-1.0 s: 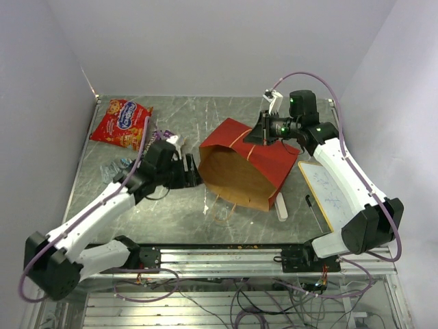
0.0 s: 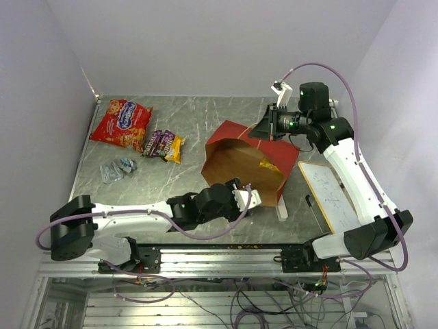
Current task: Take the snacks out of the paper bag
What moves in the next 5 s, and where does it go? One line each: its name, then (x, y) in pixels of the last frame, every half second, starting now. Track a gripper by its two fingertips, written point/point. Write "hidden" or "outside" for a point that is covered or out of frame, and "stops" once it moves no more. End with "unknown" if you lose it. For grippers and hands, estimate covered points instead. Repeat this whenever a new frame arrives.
red paper bag: (250, 163) (251, 164) (251, 164) (251, 163) (251, 168) (247, 164) (248, 164) (249, 162) (245, 156) (248, 155) (248, 156)
yellow snack packet: (269, 165) (267, 166) hidden hidden hidden hidden (247, 186) (221, 175) (187, 122) (172, 138) (172, 141)
robot's left gripper: (240, 188)/(246, 205) (249, 172)/(252, 186) (260, 160)/(261, 174) (266, 159)/(267, 174) (270, 164)/(270, 168) (263, 172)/(263, 172) (242, 187)/(242, 187) (213, 179)/(213, 179) (180, 126)/(180, 126) (168, 140)/(168, 140) (171, 143)/(171, 143)
robot's right gripper: (249, 134)/(249, 134) (244, 135)/(244, 135) (244, 136)/(244, 136) (244, 135)/(244, 135) (245, 134)/(245, 134) (245, 136)/(245, 136) (247, 132)/(247, 132) (248, 129)/(248, 129) (242, 118)/(242, 118) (240, 122)/(240, 122) (238, 126)/(238, 126)

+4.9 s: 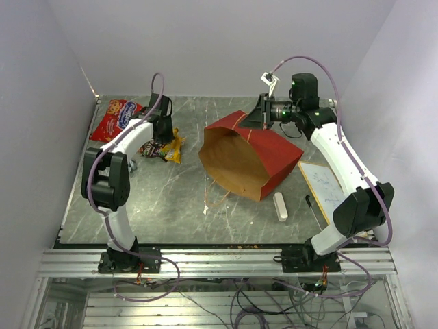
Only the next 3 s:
red paper bag: (248, 156) (242, 154) (230, 152) (237, 146) (253, 139) stops
robot's left gripper: (171, 143)/(171, 143) (166, 145)/(171, 144) (154, 139)/(173, 136) (141, 141)/(162, 136) (145, 149)/(166, 144) (150, 144)/(172, 143) (129, 109)/(157, 116)
robot's right gripper: (239, 125)/(239, 125) (238, 126)/(238, 126) (228, 110)/(228, 110) (268, 99)/(268, 100) (279, 94)/(282, 98) (282, 98)/(302, 104) (306, 114)/(331, 114)

